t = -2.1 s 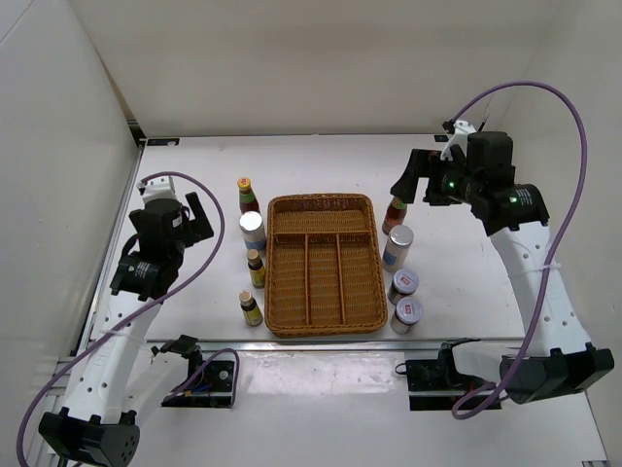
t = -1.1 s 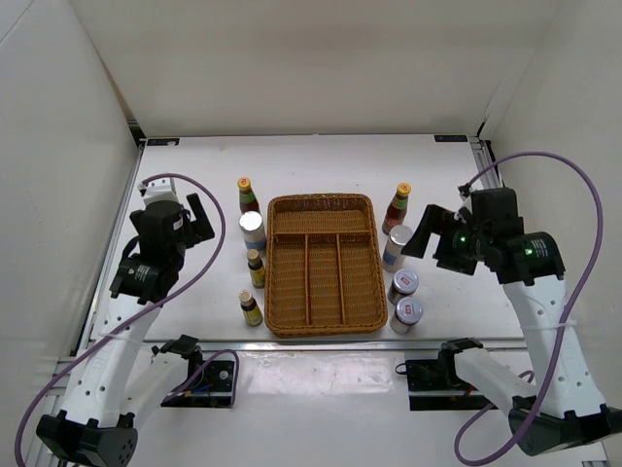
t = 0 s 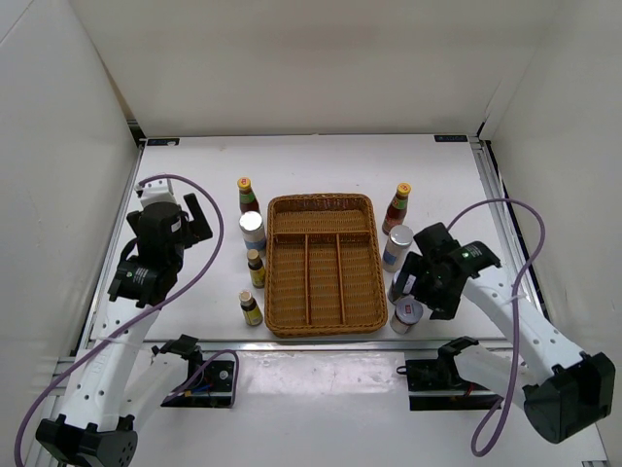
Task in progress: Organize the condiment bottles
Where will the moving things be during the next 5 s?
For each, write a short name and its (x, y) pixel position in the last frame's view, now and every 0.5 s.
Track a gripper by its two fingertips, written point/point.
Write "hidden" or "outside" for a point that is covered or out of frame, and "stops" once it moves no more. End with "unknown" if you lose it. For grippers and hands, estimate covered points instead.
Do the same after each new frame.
white-lidded dark jar: (406, 315) (406, 315) (407, 316) (397, 293) (377, 264) (358, 255) (353, 252) stops
robot's right gripper: (396, 299)/(429, 316) (394, 301)/(423, 316) (397, 302)/(420, 314) (401, 284)/(425, 294) (364, 247)/(388, 251) (346, 245)/(368, 248) (342, 228)/(376, 230) (391, 273)/(426, 282) (390, 276)/(421, 288) (395, 278)/(418, 287) (379, 271)/(404, 277)

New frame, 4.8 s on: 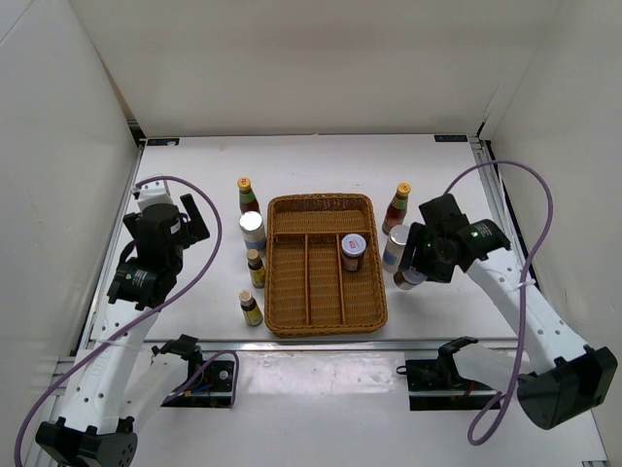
white-lidded dark jar: (410, 275) (375, 288) (360, 292) stops
robot's right gripper: (400, 269)/(424, 277) (350, 291)/(375, 293) (346, 289)/(373, 291) (368, 234)/(406, 239) (390, 223)/(425, 228) (389, 245)/(410, 248) (406, 220)/(407, 220) (382, 215)/(402, 215) (394, 225)/(423, 225) (396, 217)/(423, 220) (389, 210)/(422, 214)

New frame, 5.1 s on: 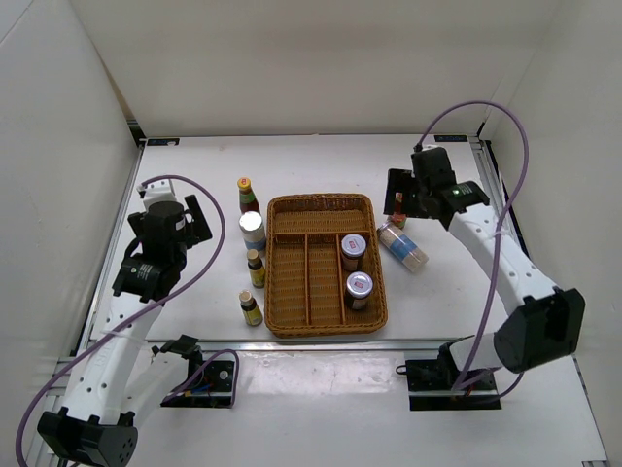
red sauce bottle with yellow cap: (399, 205) (400, 205) (401, 205) (402, 205) (403, 204) (392, 193) (359, 192) (348, 207) stops
robot's left gripper: (162, 232)/(198, 221) (162, 232)/(198, 221) (162, 232)/(197, 220) (162, 232)/(197, 220) (162, 232)/(197, 220) (161, 232)/(197, 220) (162, 232)/(197, 220) (168, 229)/(203, 218) (196, 206)/(229, 199) (225, 189)/(255, 187) (237, 187)/(254, 187)
robot's right gripper: (388, 207)/(422, 210) (391, 204)/(426, 206) (392, 195)/(425, 197) (399, 191)/(425, 193) (402, 189)/(415, 190) (389, 161)/(404, 161) (352, 175)/(366, 173) (343, 196)/(356, 193) (333, 189)/(365, 184) (345, 190)/(379, 185) (360, 216)/(394, 210)

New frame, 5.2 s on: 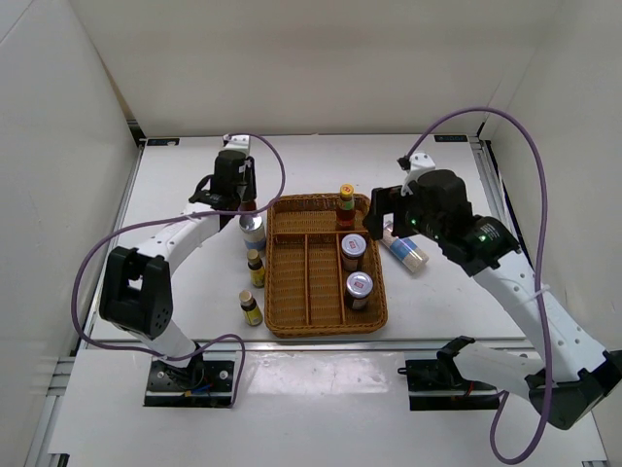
red sauce bottle with yellow cap: (248, 201) (256, 179) (294, 176) (301, 205) stops
blue-label shaker with silver lid: (253, 233) (253, 233) (253, 233) (253, 233) (253, 233) (253, 233) (253, 233) (253, 233) (253, 233) (250, 231) (265, 210)
robot's left gripper: (237, 183)/(250, 184) (231, 149)/(246, 149) (285, 147)/(299, 149) (294, 182)/(306, 184) (297, 180)/(312, 183) (288, 174)/(317, 181) (218, 159)/(255, 159) (239, 213)/(270, 215) (241, 218)/(271, 219) (241, 221)/(263, 222) (238, 176)/(262, 177)
robot's right gripper: (364, 221)/(398, 213) (371, 231)/(406, 223) (382, 232)/(419, 227) (391, 235)/(428, 233) (399, 233)/(433, 236) (388, 227)/(419, 230) stops

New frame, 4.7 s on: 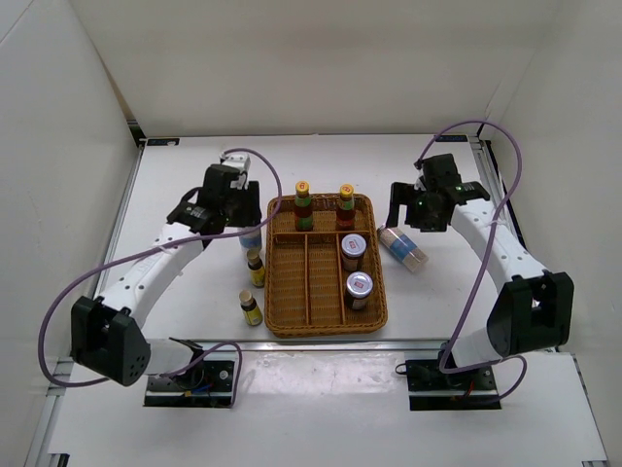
blue-label shaker with silver lid: (402, 247) (402, 247) (402, 247) (402, 247) (402, 247) (404, 246) (404, 243) (392, 237) (370, 238) (332, 270) (324, 280)
blue-label shaker with silver lid: (249, 230) (275, 198) (312, 229) (324, 249) stops
robot's left gripper: (237, 213)/(259, 214) (256, 173)/(280, 176) (304, 210)/(326, 217) (319, 231)/(340, 238) (311, 227)/(342, 237) (282, 191)/(318, 200) (250, 202)/(288, 209) (234, 207)/(272, 209) (214, 210)/(252, 208) (203, 213)/(241, 209) (203, 217)/(241, 214)
robot's right gripper: (388, 225)/(420, 229) (389, 226)/(421, 230) (393, 228)/(425, 233) (393, 232)/(425, 237) (388, 237)/(417, 239) (388, 238)/(409, 239) (402, 221)/(422, 222) (407, 210)/(428, 212) (358, 235)/(375, 227) (309, 275)/(325, 260) (315, 277)/(332, 265)

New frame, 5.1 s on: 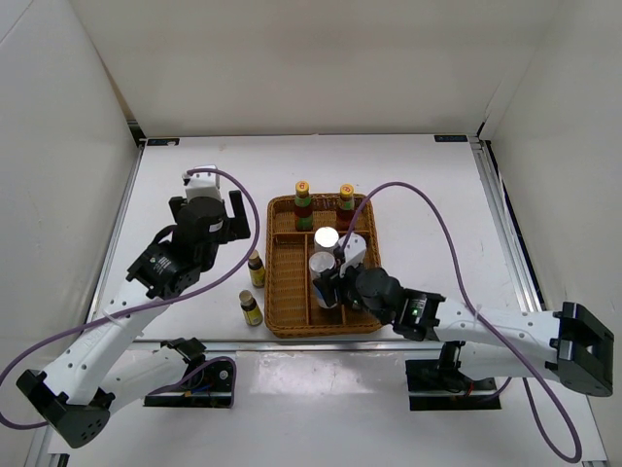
blue-label shaker with silver lid: (325, 280) (325, 286) (328, 289) (327, 294) stops
small yellow-label bottle: (256, 269) (256, 269) (256, 269) (256, 269) (256, 269) (256, 269) (258, 266) (277, 247) (289, 240) stops
robot's left gripper: (203, 217)/(241, 214) (203, 217)/(241, 214) (201, 220)/(239, 216) (216, 232)/(252, 232) (228, 252)/(261, 253) (243, 252)/(264, 253) (246, 245)/(258, 246) (266, 201)/(279, 202) (284, 224)/(295, 226) (272, 218)/(305, 223) (227, 240)/(263, 239)
robot's right gripper: (314, 279)/(331, 267) (314, 286)/(333, 276) (317, 284)/(337, 276) (316, 279)/(346, 268) (324, 256)/(358, 243) (341, 256)/(376, 245) (353, 255)/(389, 245) (359, 257)/(396, 248) (377, 256)/(414, 250) stops

